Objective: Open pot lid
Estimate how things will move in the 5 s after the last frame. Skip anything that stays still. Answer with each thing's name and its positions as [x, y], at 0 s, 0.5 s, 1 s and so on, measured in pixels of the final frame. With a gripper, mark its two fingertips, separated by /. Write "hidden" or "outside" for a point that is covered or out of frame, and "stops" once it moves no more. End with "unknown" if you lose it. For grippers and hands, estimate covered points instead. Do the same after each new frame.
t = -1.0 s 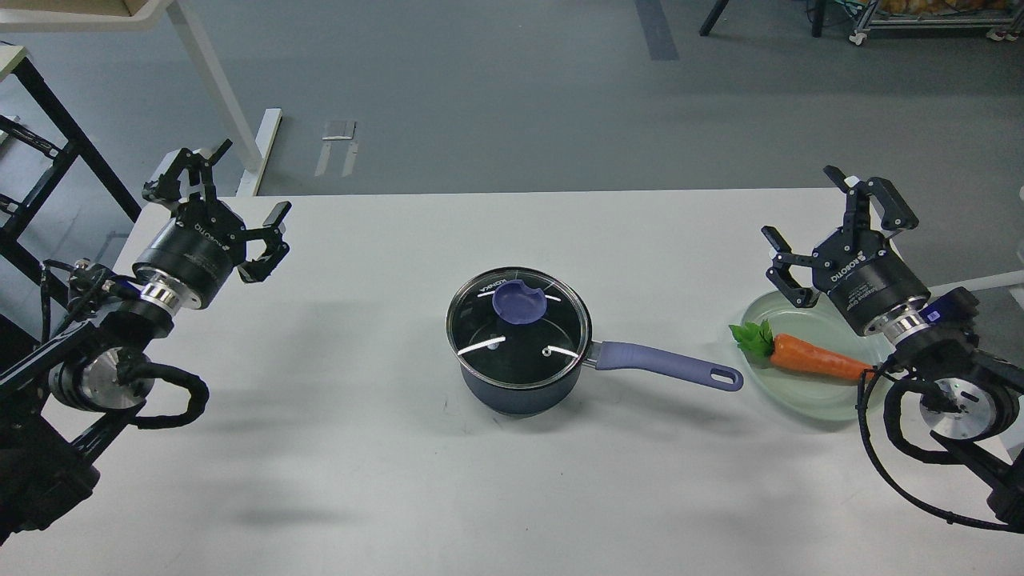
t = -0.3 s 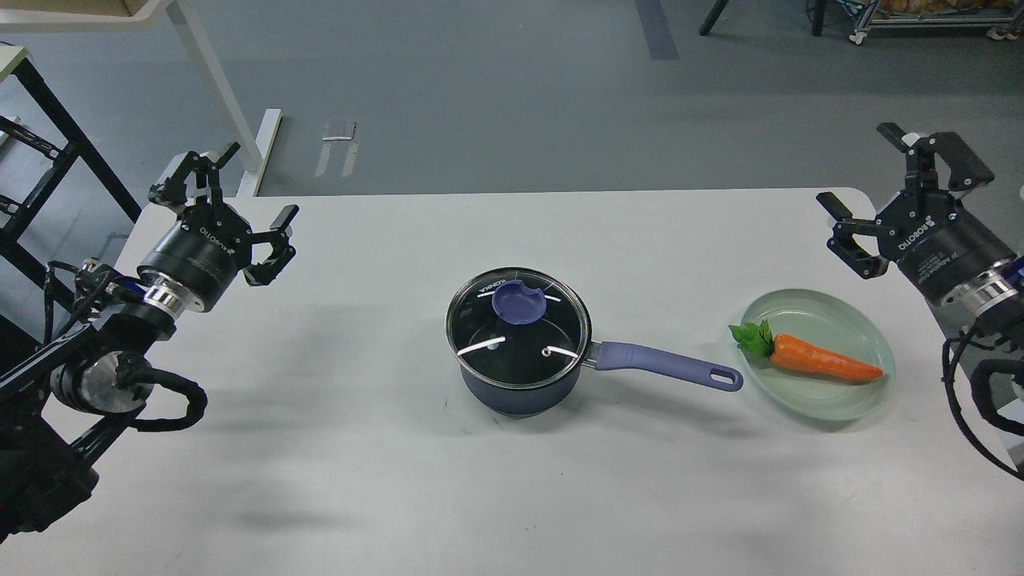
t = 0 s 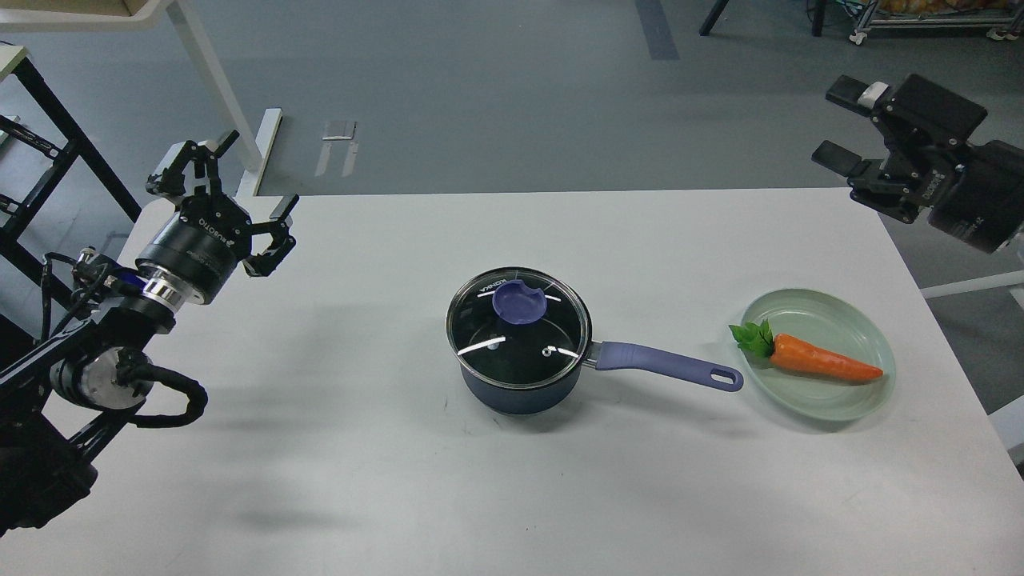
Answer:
robot's left gripper: [230, 137]/[286, 194] [229, 106]/[287, 165] [241, 98]/[299, 158] [246, 93]/[304, 153] [257, 90]/[314, 152] [334, 92]/[364, 154] [500, 166]/[469, 166] [551, 300]/[523, 239] [532, 318]/[505, 257] [526, 336]/[500, 277] [533, 337]/[507, 280]
robot's right gripper: [840, 84]/[822, 144] [733, 293]/[772, 255] [693, 373]/[710, 305] [677, 400]/[690, 339] [676, 401]/[685, 359] [678, 391]/[684, 364] stops

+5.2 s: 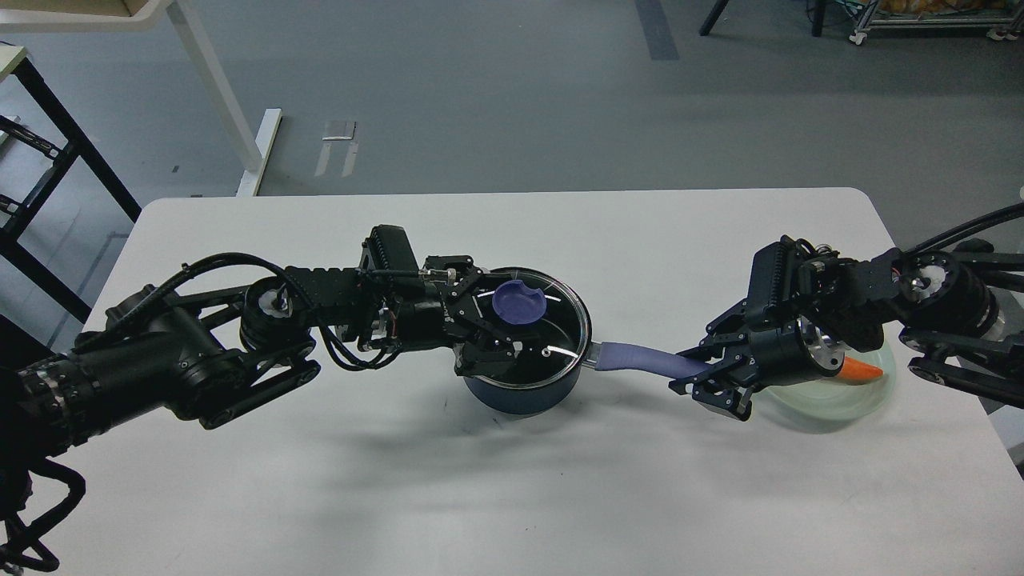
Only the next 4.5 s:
glass pot lid with blue knob: [518, 328] [515, 311] [424, 302] [287, 350] [260, 378] stops
robot's left gripper: [534, 330]/[516, 294] [535, 313]/[524, 289] [421, 245]/[406, 219] [275, 357]/[257, 335] [269, 372]/[243, 343] [269, 379]/[228, 335] [256, 242]/[216, 250] [212, 148]/[210, 202] [165, 83]/[211, 153] [225, 137]/[273, 196]
robot's right gripper: [677, 386]/[684, 360] [678, 386]/[684, 360] [680, 386]/[686, 359] [681, 384]/[688, 358] [681, 385]/[688, 358] [681, 385]/[688, 357] [682, 394]/[694, 346] [677, 356]/[702, 300] [730, 17]/[741, 66] [786, 74]/[753, 144]

